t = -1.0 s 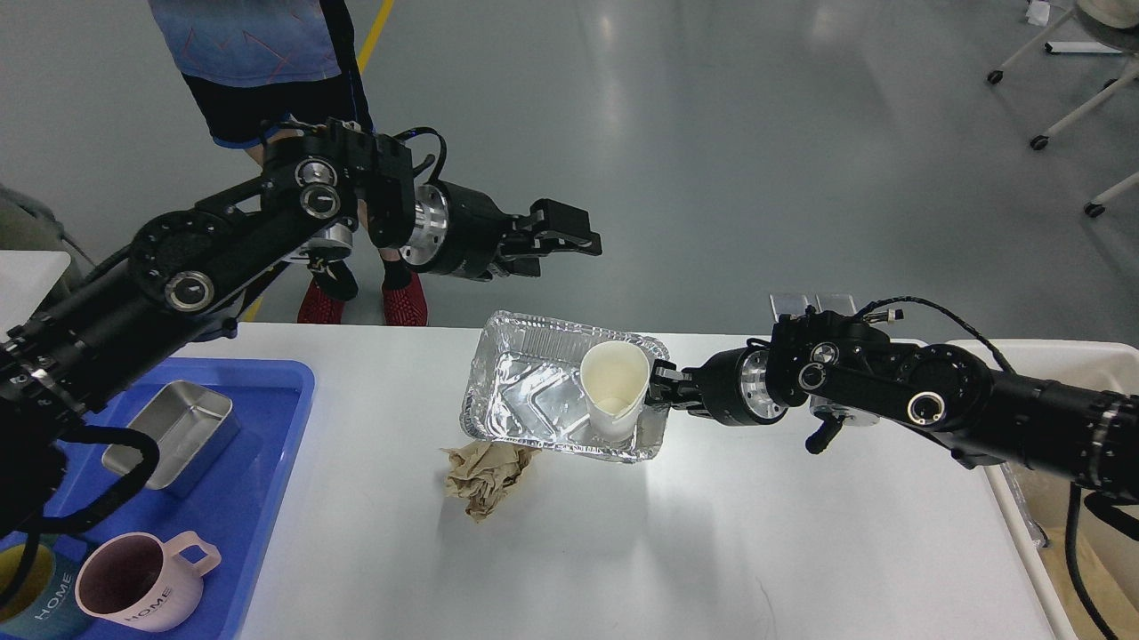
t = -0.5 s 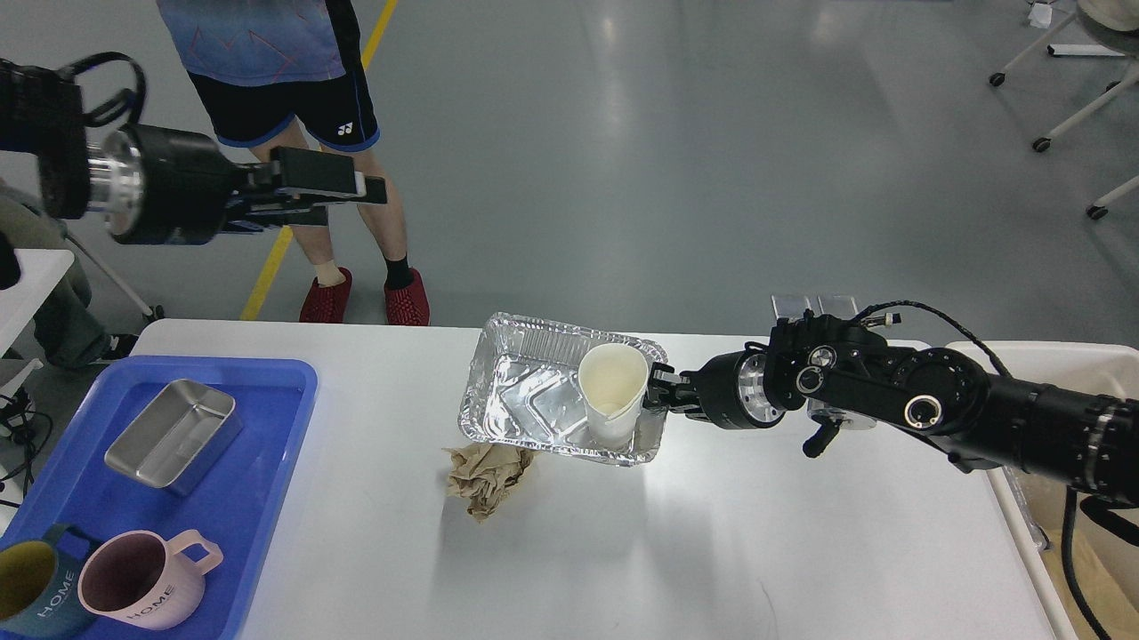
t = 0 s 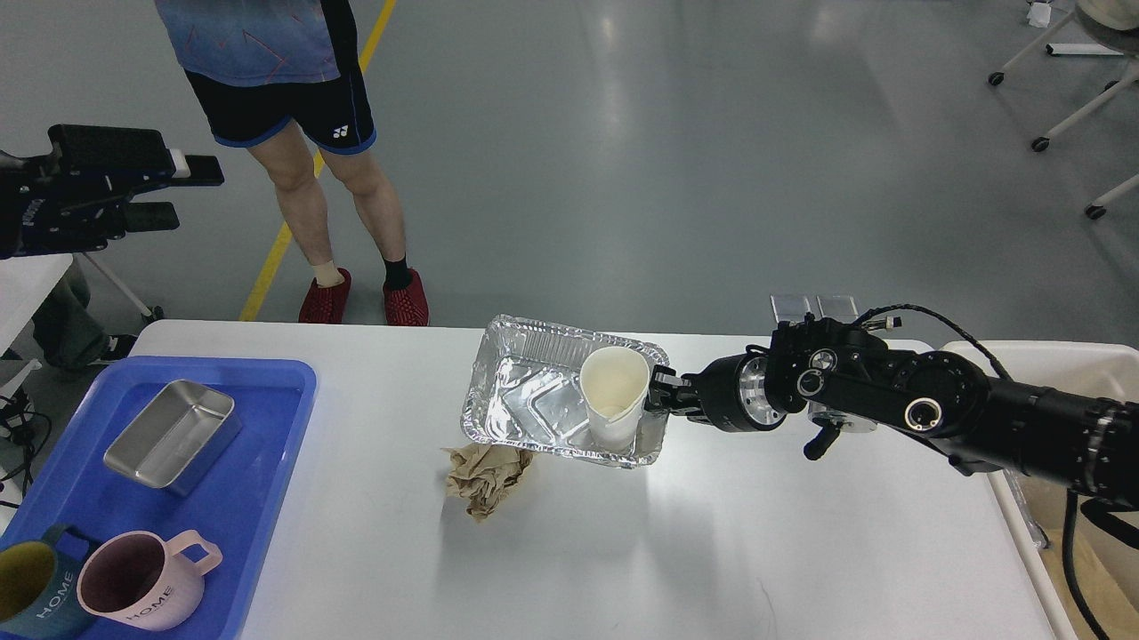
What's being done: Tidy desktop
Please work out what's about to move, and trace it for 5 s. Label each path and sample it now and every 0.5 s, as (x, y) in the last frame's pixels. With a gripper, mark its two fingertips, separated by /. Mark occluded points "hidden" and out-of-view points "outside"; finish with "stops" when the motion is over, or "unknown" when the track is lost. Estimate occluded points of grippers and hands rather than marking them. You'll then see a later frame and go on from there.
crumpled brown paper: (489, 475) (489, 475) (489, 475) (489, 475) (491, 474) (507, 471) (516, 475) (459, 438) (350, 352) (252, 192) (327, 210)
robot's left gripper: (225, 169)/(182, 209) (326, 333)/(283, 366) (383, 423)/(337, 452) (461, 445)/(416, 471) (490, 443)/(445, 470) (505, 449)/(469, 472) (497, 485)/(494, 487) (472, 459)/(472, 459) (316, 393)/(316, 393) (218, 208)/(218, 209) (348, 249)/(346, 250)

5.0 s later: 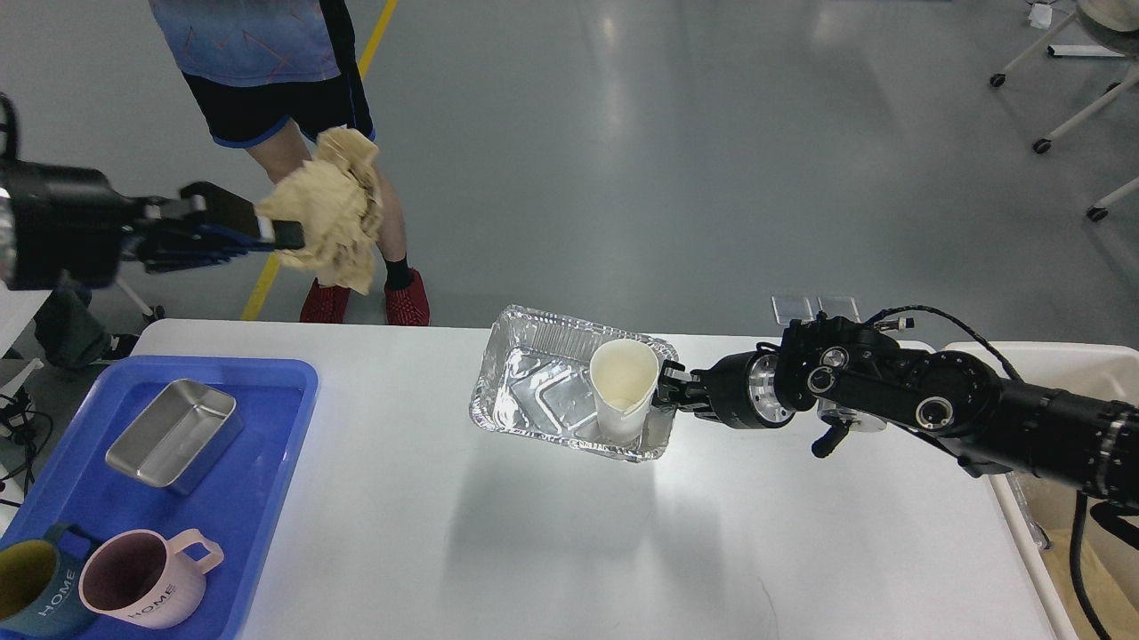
aluminium foil tray: (573, 384) (577, 388) (573, 389) (575, 389) (627, 362) (711, 319) (933, 297) (1083, 390) (1069, 529) (1061, 549) (1066, 551)
white paper cup: (623, 386) (626, 386) (625, 389) (626, 389) (679, 367) (763, 328) (986, 318) (1121, 420) (1055, 548) (1048, 575) (1050, 580)
crumpled brown paper: (327, 210) (541, 335) (566, 379) (569, 387) (617, 358) (695, 309) (924, 295) (1077, 379) (1038, 506) (1047, 544) (1052, 548)
robot's left gripper: (348, 249)/(346, 250) (522, 348)/(518, 350) (554, 354)/(512, 383) (506, 221)/(493, 282) (317, 200)/(365, 254) (300, 215)/(353, 266) (308, 231)/(361, 282) (307, 239)/(360, 290) (308, 248)/(360, 298) (310, 253)/(362, 304) (304, 242)/(356, 293)
robot's right gripper: (651, 396)/(651, 396) (655, 397)/(655, 397) (652, 398)/(652, 398) (654, 399)/(654, 399) (661, 398)/(661, 398) (724, 364)/(724, 364) (1017, 345)/(1017, 345) outside outside outside (1011, 126)/(953, 188)

